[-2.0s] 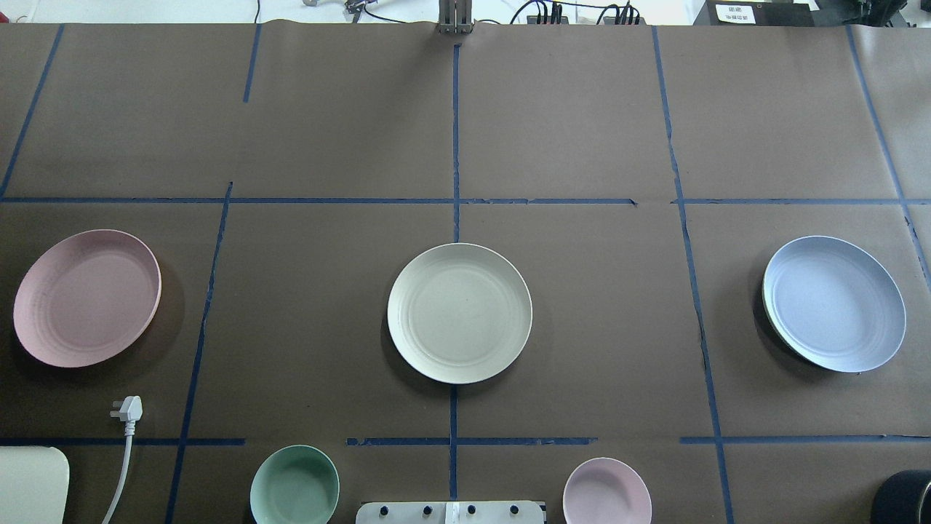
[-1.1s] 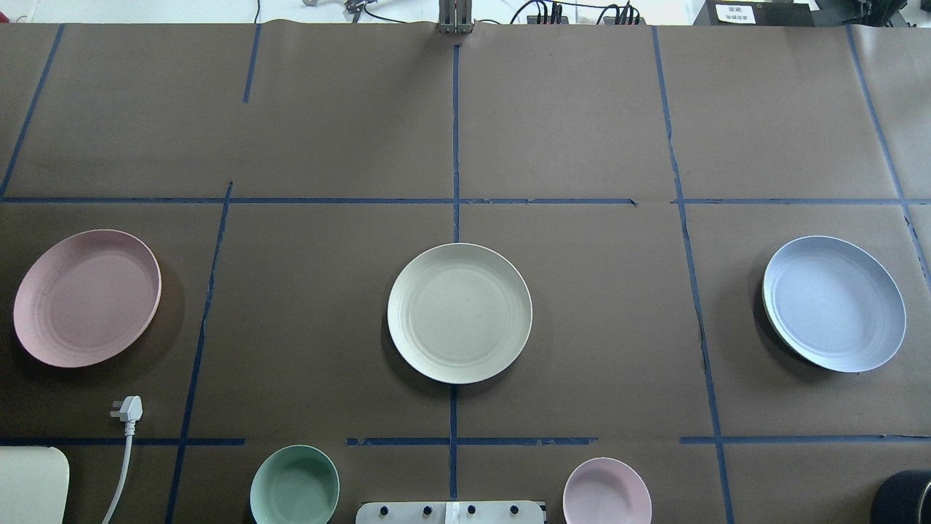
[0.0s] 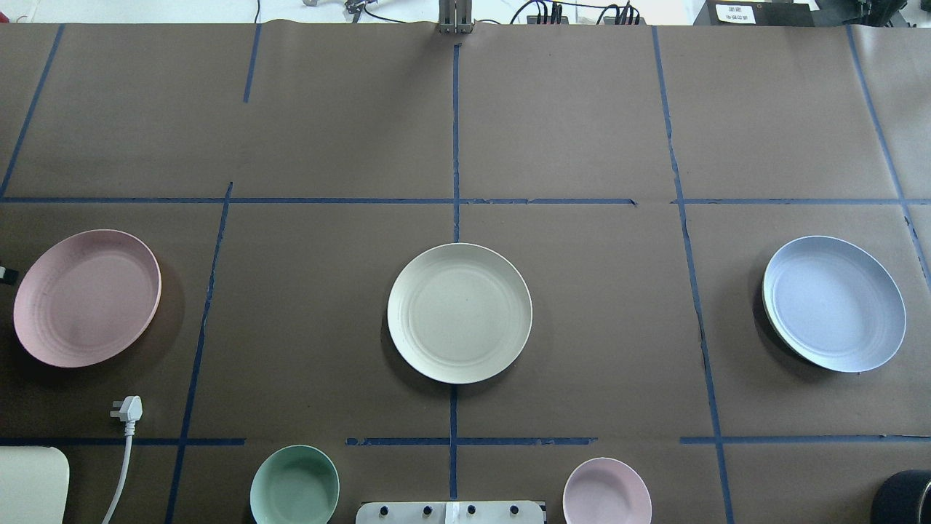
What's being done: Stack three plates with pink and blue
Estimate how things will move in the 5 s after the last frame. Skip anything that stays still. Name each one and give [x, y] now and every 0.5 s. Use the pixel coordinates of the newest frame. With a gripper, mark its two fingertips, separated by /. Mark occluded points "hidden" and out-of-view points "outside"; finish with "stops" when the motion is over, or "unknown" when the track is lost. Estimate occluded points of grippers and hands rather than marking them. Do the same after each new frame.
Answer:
pink plate: [87, 297] [87, 297] [96, 300] [152, 265] [283, 227] [352, 241] [398, 272] [445, 302] [461, 313] stops
left gripper: [17, 274]/[15, 282] [38, 290]/[34, 298] [44, 299]/[40, 305] [89, 270]/[86, 275] [217, 240]/[214, 246] [289, 249]/[286, 256] [340, 271]/[337, 278] [392, 293]/[389, 301] [371, 266]/[367, 282] [218, 220]/[214, 239] outside

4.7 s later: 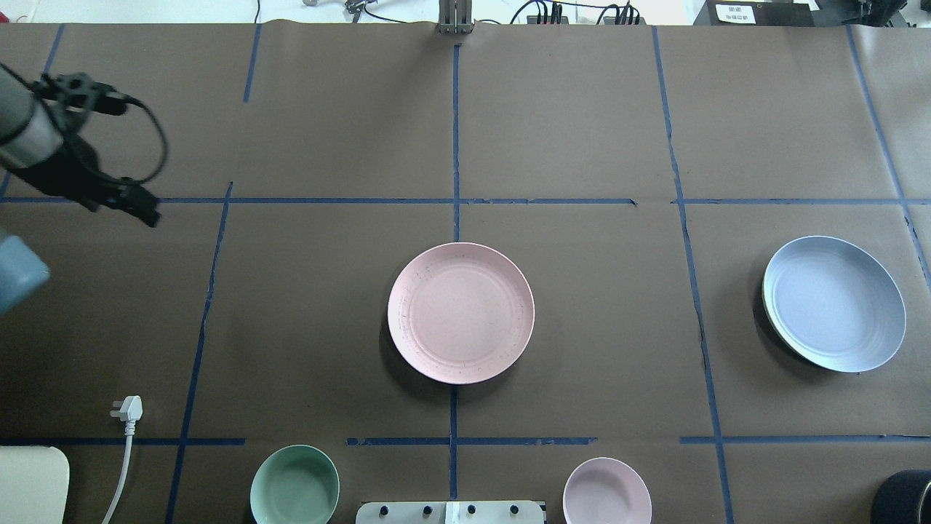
light blue plate: [834, 303] [834, 303] [834, 303] [828, 299] [821, 295] [814, 290] [736, 275] [614, 255] [515, 259] [469, 298] [464, 307]
right gripper: outside outside [896, 227]/[899, 237] [891, 240]/[893, 249] [883, 258]/[886, 266] [876, 276]/[879, 282] [799, 274]/[802, 280] [681, 260]/[684, 266] [582, 263]/[585, 270] [530, 287]/[533, 295] [529, 284]/[532, 294]

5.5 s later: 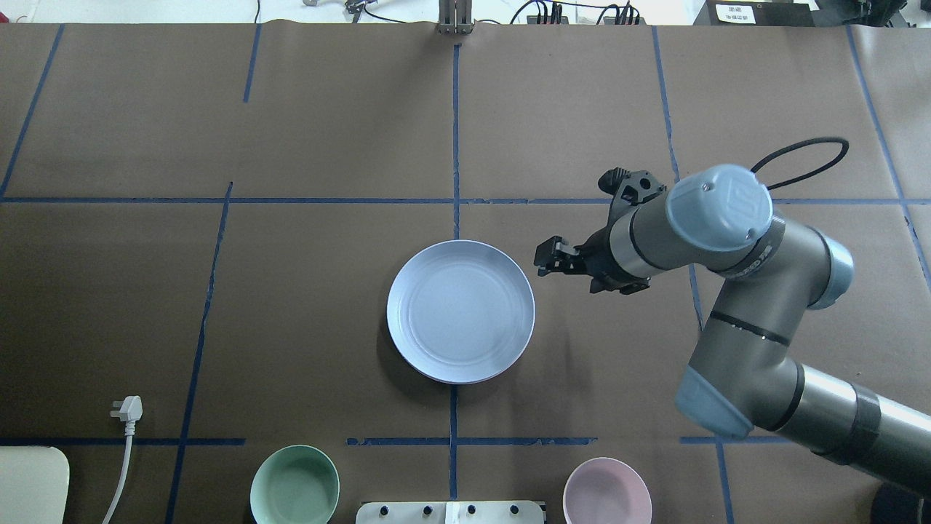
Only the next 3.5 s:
right gripper: [537, 252]/[540, 272] [623, 186]/[624, 209] outside outside outside outside outside outside

